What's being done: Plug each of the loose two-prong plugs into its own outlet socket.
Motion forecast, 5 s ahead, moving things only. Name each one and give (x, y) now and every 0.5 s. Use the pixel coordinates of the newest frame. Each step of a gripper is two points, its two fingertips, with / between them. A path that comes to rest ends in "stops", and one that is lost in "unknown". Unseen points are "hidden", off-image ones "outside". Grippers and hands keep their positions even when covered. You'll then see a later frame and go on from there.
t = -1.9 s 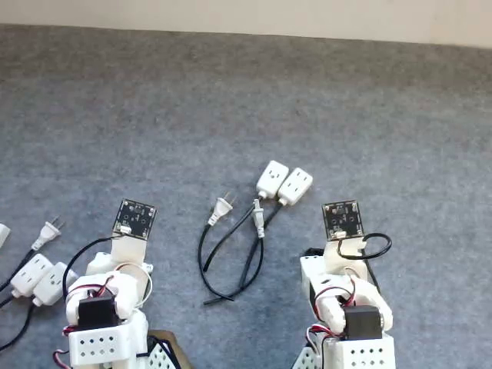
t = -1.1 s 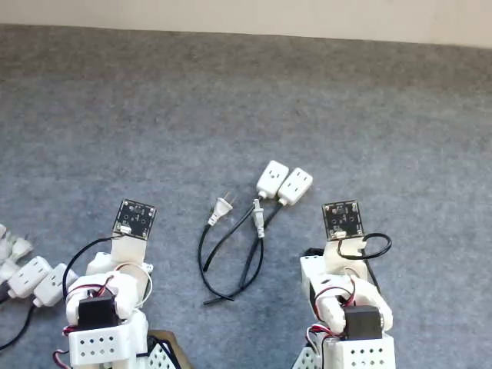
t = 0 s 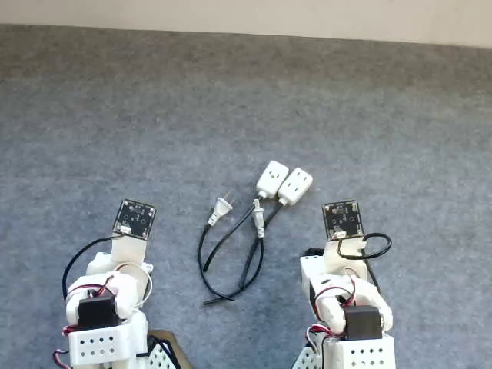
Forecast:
left gripper: (135, 244)/(126, 243) (132, 245)/(123, 243) (130, 245)/(120, 244) (128, 245)/(119, 244) (128, 245)/(119, 243) (129, 243)/(120, 241) (129, 241)/(120, 239) (137, 234)/(128, 231) (158, 220)/(149, 211) (229, 248)/(221, 234) (272, 276)/(252, 251)
right gripper: (334, 243)/(343, 241) (334, 243)/(343, 241) (334, 243)/(343, 241) (334, 243)/(343, 241) (333, 243)/(342, 241) (331, 244)/(341, 241) (330, 244)/(339, 241) (334, 238)/(343, 236) (347, 222)/(356, 221) (359, 229)/(368, 230) (360, 235)/(369, 236)

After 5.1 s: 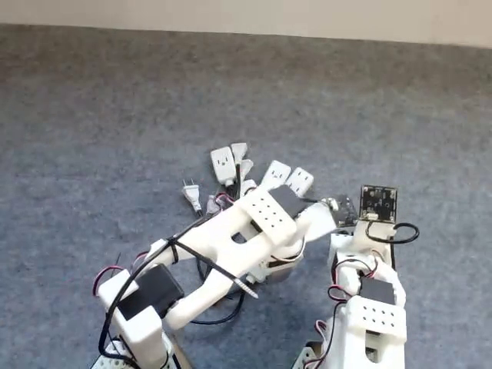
white outlet socket with black cord: (263, 263) (249, 261) (232, 225) (164, 216) (145, 244) (151, 264) (153, 264) (154, 267) (149, 258) (137, 241) (133, 238)
white outlet socket with black cord: (250, 199) hidden hidden (235, 198) stops
white two-prong plug with black cord: (214, 207) hidden hidden (204, 198) stops
left gripper: (277, 280)/(254, 252) (252, 277)/(238, 251) (235, 240)/(223, 214) (159, 239)/(149, 208) (136, 268)/(127, 237) (140, 271)/(129, 250) (141, 252)/(129, 240) (147, 256)/(135, 243) (149, 265)/(135, 245) (137, 255)/(122, 231) (123, 241)/(111, 225)

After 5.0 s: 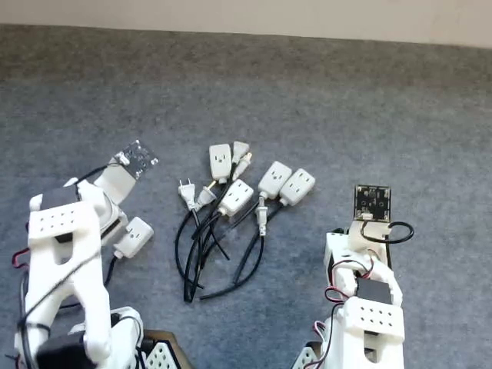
white outlet socket with black cord: (133, 238) (136, 241) (139, 244) (139, 244) (139, 244) (140, 246) (143, 248) (143, 248) (145, 254) (148, 259) (143, 250)
left gripper: (123, 241)/(111, 225) (111, 220)/(98, 205) (127, 234)/(115, 217) (136, 246)/(123, 229) (132, 244)/(119, 228) (122, 232)/(109, 216) (104, 209)/(92, 195) (133, 243)/(119, 225) (134, 240)/(119, 223) (121, 217)/(107, 201) (121, 223)/(108, 205)

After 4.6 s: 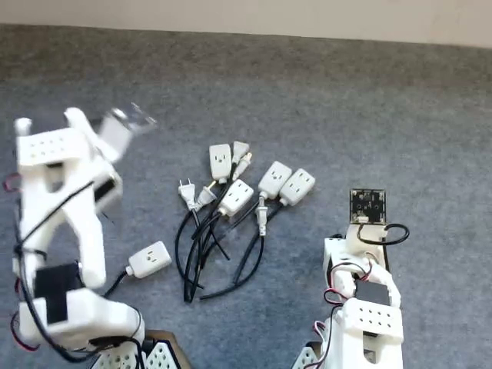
white outlet socket with black cord: (148, 260) (142, 247) (136, 235) (131, 228) (135, 232) stops
left gripper: (118, 212)/(104, 196) (122, 226)/(109, 207) (127, 240)/(113, 218) (128, 234)/(113, 216) (118, 215)/(104, 200) (119, 214)/(105, 199) (132, 225)/(117, 208) (125, 218)/(111, 202) (117, 212)/(104, 196) (148, 252)/(131, 227) (149, 251)/(130, 222)

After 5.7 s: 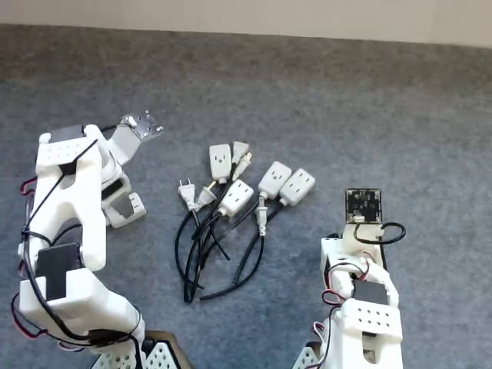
white outlet socket with black cord: (125, 211) (125, 211) (125, 217) (149, 255) (156, 277) (153, 282) (151, 271) (154, 268) (150, 256) stops
left gripper: (129, 215)/(114, 197) (132, 217)/(115, 198) (126, 232)/(117, 206) (145, 271)/(140, 243) (152, 294)/(148, 265) (149, 301)/(144, 270) (151, 290)/(142, 260) (158, 300)/(143, 257) (134, 280)/(122, 251) (121, 281)/(112, 259) (112, 268)/(103, 253)
right gripper: (351, 238)/(360, 238) (351, 238)/(360, 238) (351, 238)/(360, 238) (351, 238)/(360, 238) (347, 238)/(356, 238) (346, 238)/(355, 238) (346, 238)/(355, 238) (346, 238)/(355, 238) (346, 238)/(355, 238) (342, 233)/(352, 232) (313, 226)/(327, 222)

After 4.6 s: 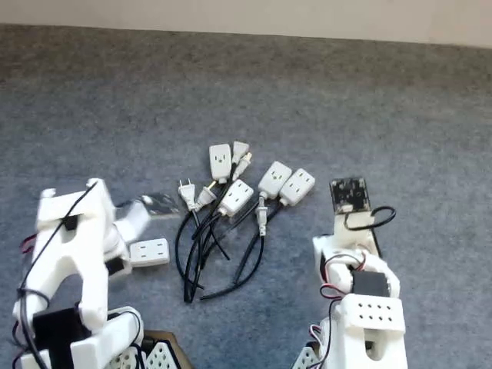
white two-prong plug with black cord: (261, 215) hidden hidden hidden hidden hidden hidden hidden hidden hidden (201, 224)
left gripper: (120, 283)/(111, 261) (110, 264)/(101, 251) (101, 246)/(91, 241) (95, 234)/(85, 234) (96, 235)/(85, 235) (97, 236)/(86, 236) (109, 220)/(95, 218) (122, 205)/(104, 200) (158, 215)/(134, 203) (186, 224)/(157, 208) (193, 224)/(160, 208)
right gripper: (341, 232)/(351, 231) (306, 224)/(321, 220) (270, 217)/(290, 209) (250, 214)/(271, 206) (253, 217)/(269, 211) (254, 215)/(265, 211) (244, 218)/(254, 213) (233, 221)/(243, 215) (220, 228)/(229, 222) (209, 233)/(217, 226) (202, 231)/(211, 223)

